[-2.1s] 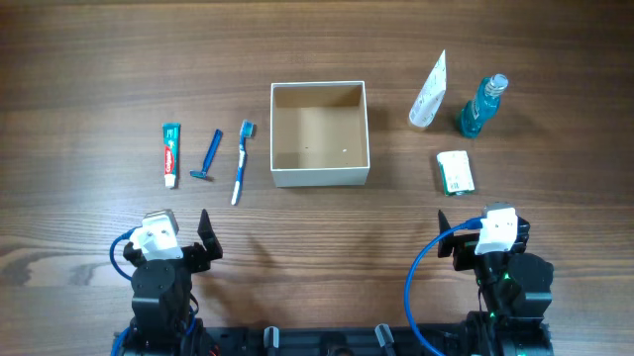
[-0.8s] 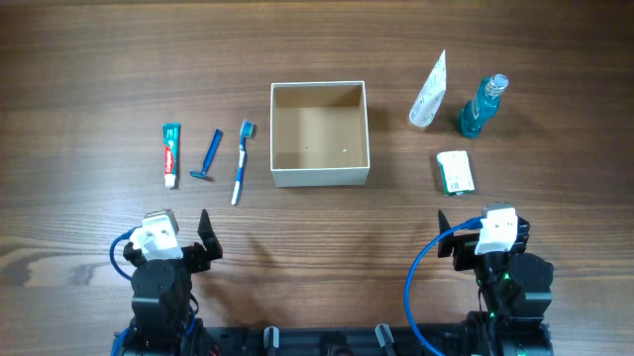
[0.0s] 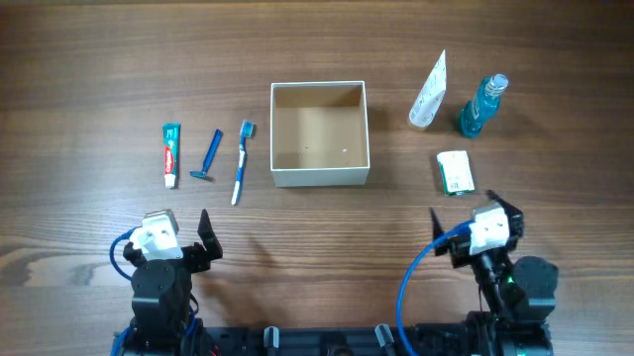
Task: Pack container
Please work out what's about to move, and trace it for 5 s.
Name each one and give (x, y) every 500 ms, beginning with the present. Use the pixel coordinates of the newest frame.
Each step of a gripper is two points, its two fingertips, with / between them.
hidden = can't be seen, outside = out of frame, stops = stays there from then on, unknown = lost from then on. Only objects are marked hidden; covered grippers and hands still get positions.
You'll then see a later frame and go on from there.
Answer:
teal mouthwash bottle: (481, 107) (481, 107) (481, 107) (481, 107) (481, 107) (481, 107) (481, 107) (485, 105) (491, 102) (459, 99) (356, 112)
robot's right gripper: (434, 209)/(487, 192) (413, 213)/(458, 183) (435, 145)/(486, 124) (475, 69)/(536, 70) (482, 79)/(530, 89) (469, 97)/(498, 104) (477, 98)/(498, 103) (481, 97)/(498, 101) (490, 90)/(509, 94) (462, 106)/(485, 108) (355, 88)/(374, 90)

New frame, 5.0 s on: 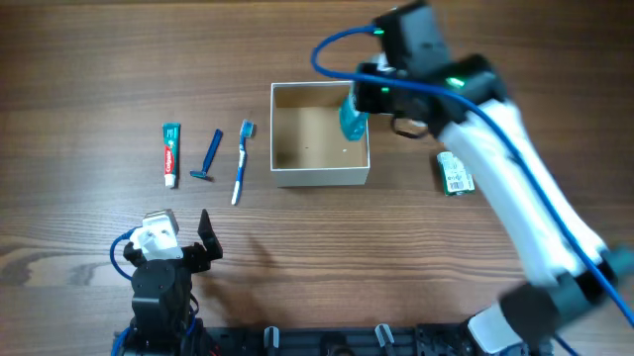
white lotion tube: (429, 94) (429, 94) (429, 94) (429, 94) (429, 94) (401, 98) (367, 102) (332, 107) hidden (327, 91) (327, 91)
robot's right gripper: (355, 88)/(374, 90) (345, 97)/(362, 97) (342, 106)/(382, 103) (382, 64)/(438, 65) (427, 54)/(466, 61) (440, 83)/(441, 83) (455, 81)/(456, 81) (337, 94)/(338, 93) (314, 86)/(315, 85) (314, 79)/(340, 74) (306, 82)/(358, 69)

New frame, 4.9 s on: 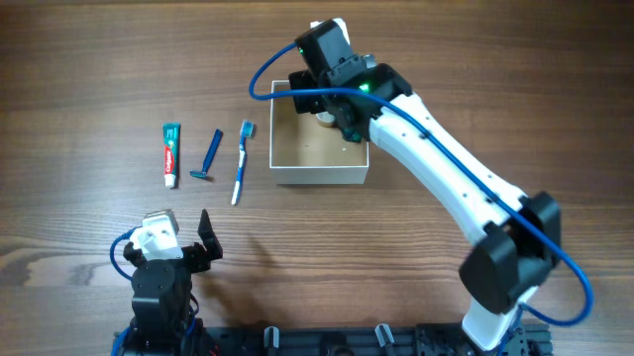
green and white soap pack: hidden hidden (456, 173) (456, 173) (448, 169) (454, 171) (395, 110) (302, 111) (291, 117) (292, 131) (293, 145)
robot's right gripper: (304, 84)/(354, 71) (382, 95)/(443, 92) (429, 131)/(481, 137) (424, 167)/(468, 170) (435, 175)/(460, 179) (442, 174)/(466, 179) (360, 127)/(385, 124) (289, 119)/(313, 113) (284, 120)/(307, 114) (275, 107)/(312, 95) (430, 92)/(486, 96)

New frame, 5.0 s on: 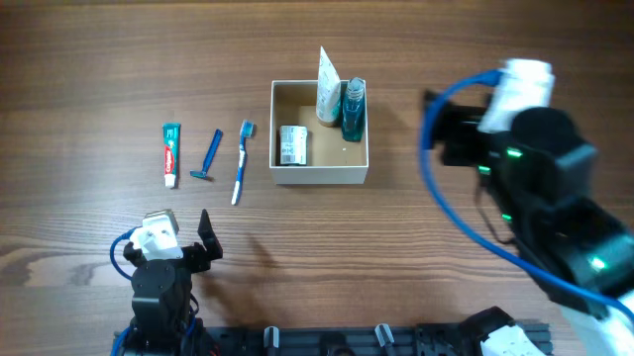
small toothpaste tube: (170, 154) (170, 154) (170, 154) (170, 154) (170, 154) (170, 154) (170, 155) (168, 159) (175, 130) (301, 148) (320, 260)
robot's left gripper: (152, 224)/(203, 213) (146, 219)/(200, 211) (175, 186)/(229, 193) (155, 120)/(211, 118) (143, 139)/(191, 127) (152, 158)/(191, 150) (154, 157)/(183, 152) (168, 156)/(168, 156) (180, 124)/(181, 124) (302, 139)/(304, 143) (329, 142)/(331, 150)
robot's right gripper: (430, 92)/(486, 96) (490, 100)/(543, 126) (471, 108)/(518, 133) stops

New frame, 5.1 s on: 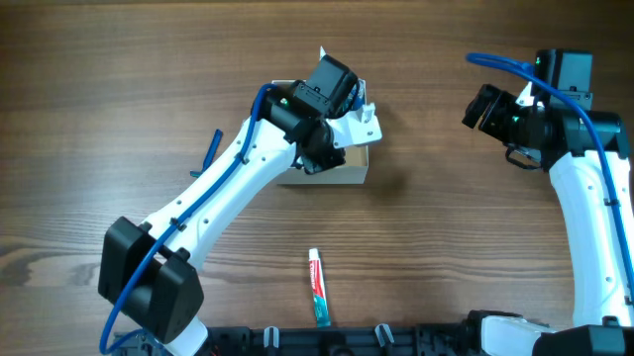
small toothpaste tube: (319, 288) (319, 288) (322, 288) (324, 288) (324, 288) (324, 288) (323, 290) (324, 244) (282, 138) (295, 129) (312, 135)
robot's left gripper: (327, 142)/(330, 156) (306, 196)/(320, 213) (297, 224)/(335, 240) (287, 246)/(332, 244) (301, 274)/(335, 271) (306, 284)/(333, 283) (321, 286)/(322, 286) (321, 232)/(322, 232) (279, 128)/(279, 128) (292, 123)/(298, 123) (261, 128)/(298, 124)

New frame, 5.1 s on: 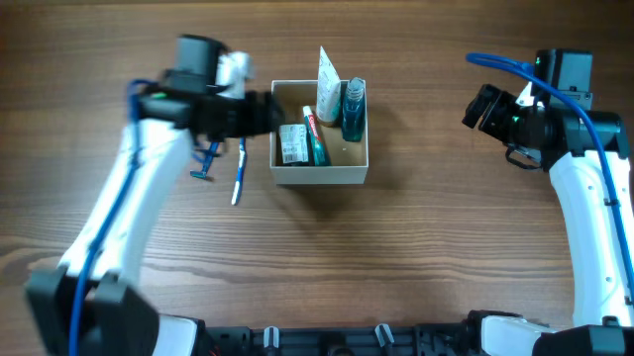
blue razor: (208, 156) (208, 156) (208, 156) (207, 157) (206, 156) (239, 134) (284, 110) (300, 117) stops
robot's left gripper: (235, 121)/(275, 114) (184, 138)/(222, 134) (191, 159)/(220, 159) (200, 158)/(213, 159) (205, 169)/(206, 169) (241, 114)/(242, 114) (288, 119)/(298, 119) (250, 132)/(279, 128) (227, 137)/(256, 135) (227, 154)/(248, 152) (236, 156)/(237, 156)

